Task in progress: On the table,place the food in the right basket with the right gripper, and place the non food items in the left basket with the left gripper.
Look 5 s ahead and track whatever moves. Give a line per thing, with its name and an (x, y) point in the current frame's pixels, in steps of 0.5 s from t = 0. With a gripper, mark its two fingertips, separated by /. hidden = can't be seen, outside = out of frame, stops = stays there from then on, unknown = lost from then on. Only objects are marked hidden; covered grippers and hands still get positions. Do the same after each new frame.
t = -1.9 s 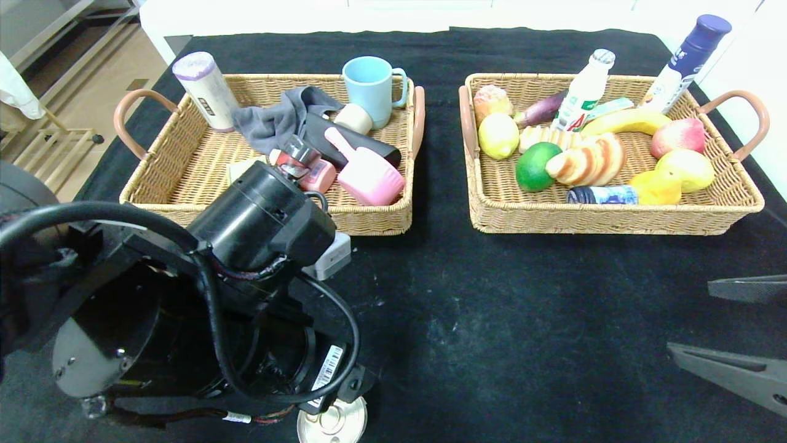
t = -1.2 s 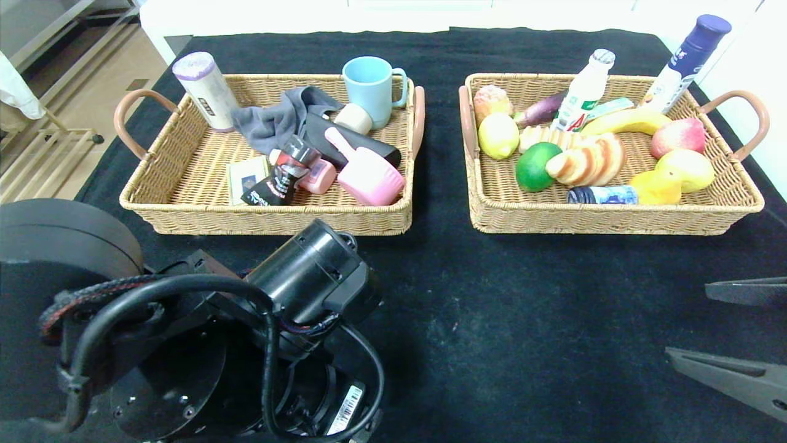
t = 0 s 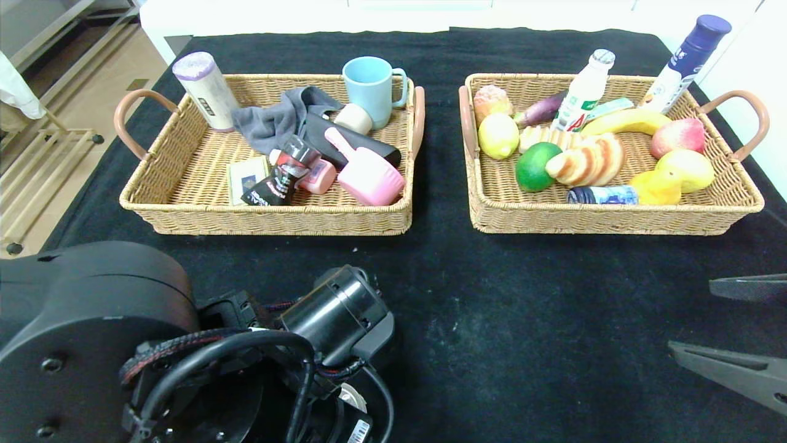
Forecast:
small pull-tab food can: (332, 420) (332, 419) (333, 415) (370, 368) (423, 324) (463, 308) (483, 304) (496, 302) stops
robot's left gripper: (308, 408)/(363, 441) (312, 412)/(359, 441) (312, 410)/(359, 439) (349, 365)/(399, 394) (396, 324)/(447, 353) (441, 301)/(491, 327) (467, 291)/(514, 318) (475, 289)/(520, 316) (469, 287)/(524, 319) (460, 285)/(524, 324) (429, 288)/(500, 336)
robot's right gripper: (676, 347)/(716, 287) (677, 348)/(716, 287) (683, 350)/(721, 287) (695, 344)/(733, 281) (712, 320)/(757, 262) (735, 311)/(781, 253) (748, 309)/outside (744, 302)/outside (735, 301)/outside (738, 303)/outside (775, 302)/outside

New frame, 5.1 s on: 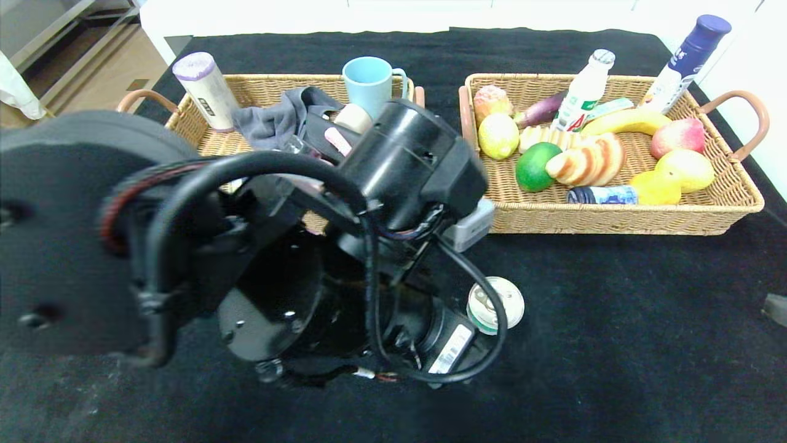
robot's left gripper: (410, 294)/(481, 347) (361, 289)/(430, 359) (322, 291)/(390, 364) (299, 293)/(365, 359) (291, 287)/(358, 354) (277, 276)/(347, 344) (251, 257)/(324, 330) (239, 249)/(314, 319) (223, 235)/(300, 305) stops
robot's right gripper: (774, 302)/outside (741, 316)/outside (697, 329)/(743, 271) (672, 338)/(716, 281) (639, 304)/(697, 269) (531, 257)/(612, 254) (474, 277)/(554, 277) (464, 287)/(540, 284) (459, 296)/(533, 293) (456, 303)/(529, 299) (466, 305)/(516, 302)

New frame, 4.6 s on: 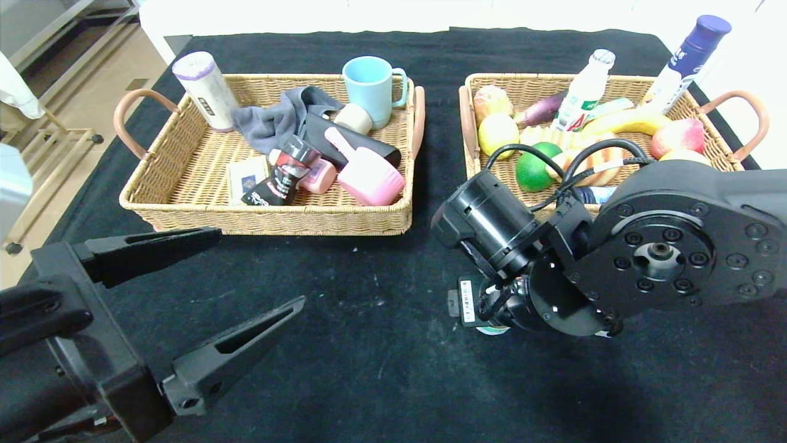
small pull-tab food can: (494, 305) (494, 305) (497, 303) (520, 285) (552, 260) hidden (533, 152) (513, 177) (513, 186) stops
robot's left gripper: (219, 235)/(296, 306) (220, 236)/(296, 307) (218, 236)/(295, 309) (214, 232)/(291, 305) (209, 230)/(286, 305) (215, 235)/(291, 310) (220, 239)/(296, 314) (218, 239)/(294, 316) (219, 241)/(294, 319) (221, 242)/(297, 318) (198, 238)/(277, 304)
robot's right gripper: (457, 303)/(527, 300) (466, 306)/(516, 303) (467, 305)/(516, 302) (489, 292)/(541, 283) (542, 251)/(597, 236) (546, 173)/(602, 163) (499, 144)/(549, 135) (488, 153)/(534, 144) (482, 157)/(541, 145) (487, 157)/(553, 145) (520, 185)/(595, 172)

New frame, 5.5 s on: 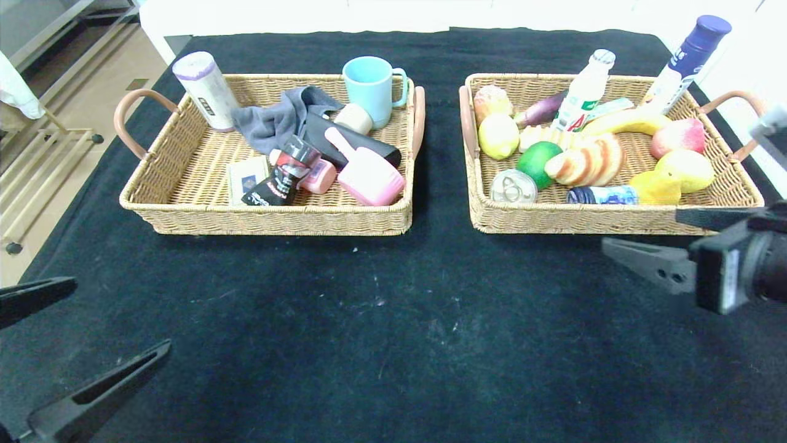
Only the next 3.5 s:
robot's left gripper: (84, 283)/(171, 347) outside/(51, 380) outside outside outside outside outside outside
robot's right gripper: (602, 236)/(673, 210) (761, 326)/outside outside outside outside outside outside outside

